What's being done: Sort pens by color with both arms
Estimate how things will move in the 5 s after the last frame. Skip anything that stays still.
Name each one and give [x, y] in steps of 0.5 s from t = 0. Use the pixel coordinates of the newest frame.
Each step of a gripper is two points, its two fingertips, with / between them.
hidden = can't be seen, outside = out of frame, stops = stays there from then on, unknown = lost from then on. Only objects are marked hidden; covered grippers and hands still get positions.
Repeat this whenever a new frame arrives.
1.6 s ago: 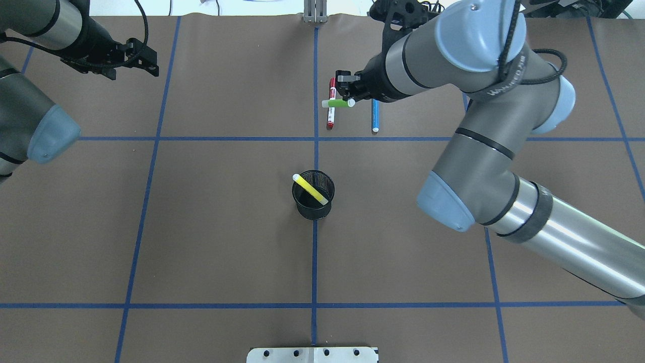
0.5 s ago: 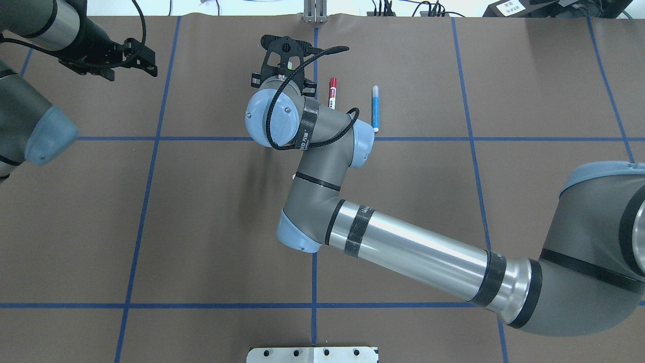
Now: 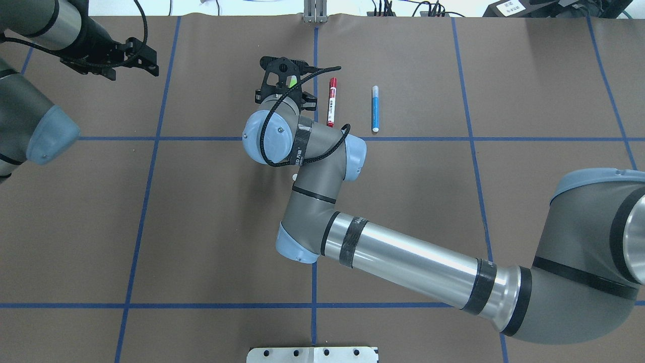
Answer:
green marker: [293, 85] [297, 90] [300, 96] [302, 100] stops
robot's left gripper: [116, 75]/[156, 72] [117, 75]/[157, 71] [117, 75]/[157, 71] [119, 77]/[159, 73] [160, 104]/[199, 91] [219, 152]/[258, 137] [243, 184]/[282, 166] [271, 183]/[304, 163] [289, 177]/[316, 158] [294, 178]/[316, 162] [299, 184]/[315, 172]
robot's right gripper: [292, 94]/[298, 94] [295, 91]/[301, 92] [294, 93]/[301, 93] [294, 104]/[319, 106] [327, 100]/[365, 104] [405, 110]/[441, 114] [447, 115]/[483, 118] [457, 121]/[492, 124] stops

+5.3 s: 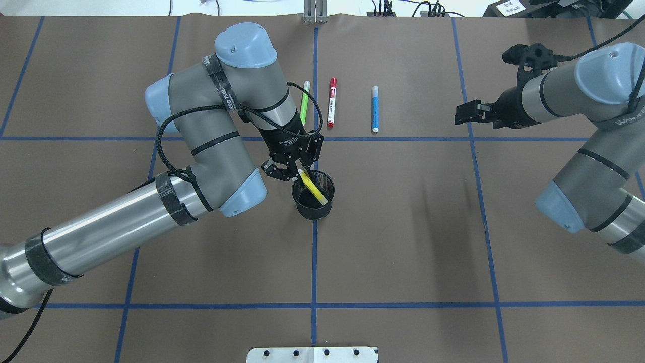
yellow marker: [312, 187] [311, 187] [308, 185] [311, 175] hidden hidden hidden hidden [258, 76] [262, 83] [268, 92]
robot's left gripper: [302, 183]/[310, 177] [300, 183]/[309, 177] [300, 182]/[306, 178] [300, 165]/[307, 161] [274, 101]/[281, 95] [250, 64]/[257, 60] [250, 78]/[256, 75] [253, 79]/[259, 77] [256, 78]/[262, 75] [250, 86]/[269, 80] [250, 86]/[286, 79]

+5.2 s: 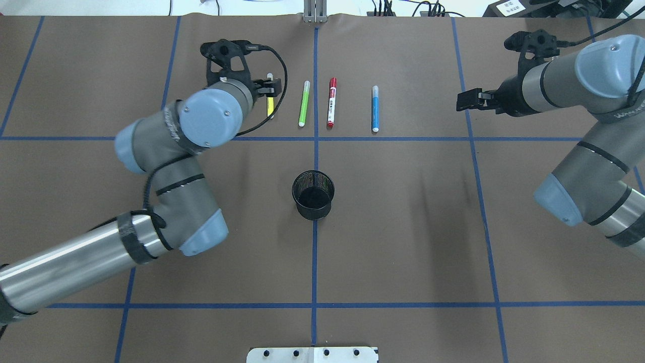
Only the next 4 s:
robot's left gripper: [229, 84]/[267, 82] [111, 79]/[154, 90] [11, 114]/[53, 124] outside outside stops
robot's right gripper: [459, 107]/[495, 110] [498, 91]/[534, 91] [571, 94]/[606, 93] [608, 105]/[643, 103] [616, 111]/outside [621, 107]/outside [630, 115]/outside [641, 113]/outside [642, 115]/outside

